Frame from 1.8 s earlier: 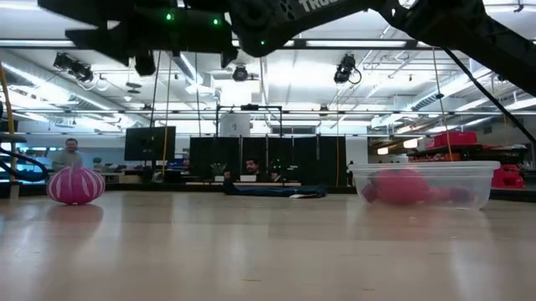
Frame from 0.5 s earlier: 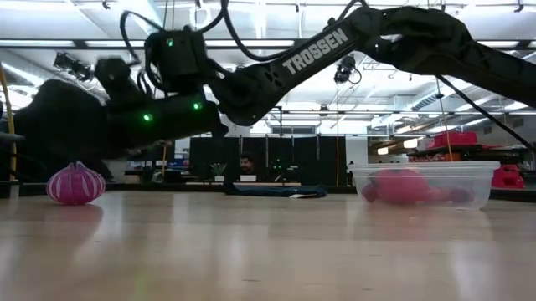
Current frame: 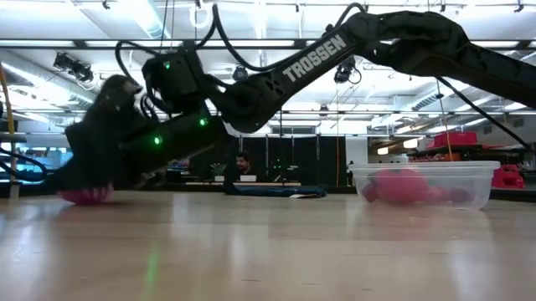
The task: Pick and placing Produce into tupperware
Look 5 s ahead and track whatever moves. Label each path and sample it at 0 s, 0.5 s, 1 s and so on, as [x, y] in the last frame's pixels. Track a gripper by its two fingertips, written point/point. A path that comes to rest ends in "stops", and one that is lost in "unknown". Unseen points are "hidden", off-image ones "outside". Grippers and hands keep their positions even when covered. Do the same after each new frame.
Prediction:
purple striped onion: [84, 185] [86, 185] [156, 145] [225, 106] [295, 67] [369, 14] [419, 77] [445, 139] [453, 171] [455, 183] [456, 186]
robot's left gripper: outside outside outside outside outside outside outside outside outside outside [166, 37]/[168, 36]
robot's right gripper: [35, 181]/[69, 184] [44, 194]/[79, 197] [49, 197]/[79, 201] [141, 157]/[156, 165] [298, 93]/[290, 99] [352, 18]/[353, 28] [417, 83]/[418, 90] [440, 166]/[436, 168] [452, 185]/[442, 185] [430, 117]/[422, 127] outside/[377, 23]

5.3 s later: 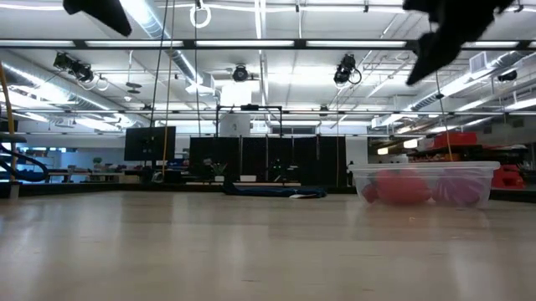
robot's left gripper: [131, 36]/[132, 34] [129, 24]/[131, 22] [118, 42]/[120, 38] [128, 51]/[128, 46] [132, 50]/[131, 45] [122, 31]/[117, 23] [133, 47]/[129, 41] [142, 60]/[139, 54] stops
robot's right gripper: [419, 63]/[406, 81] [409, 80]/[401, 97] [429, 86]/[408, 112] [443, 39]/[417, 70] [440, 50]/[413, 79] [440, 48]/[413, 78] [431, 55]/[408, 80] [431, 55]/[407, 80] [435, 52]/[407, 80] [436, 64]/[409, 93] [440, 74]/[413, 103]

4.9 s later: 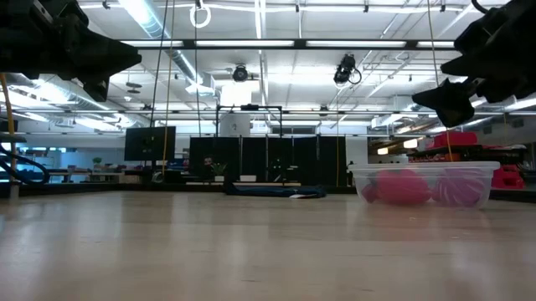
robot's right gripper: [441, 70]/[413, 100] [442, 75]/[414, 105] [442, 70]/[414, 100] [452, 62]/[421, 94] [452, 64]/[419, 88] [453, 71]/[420, 95] stops

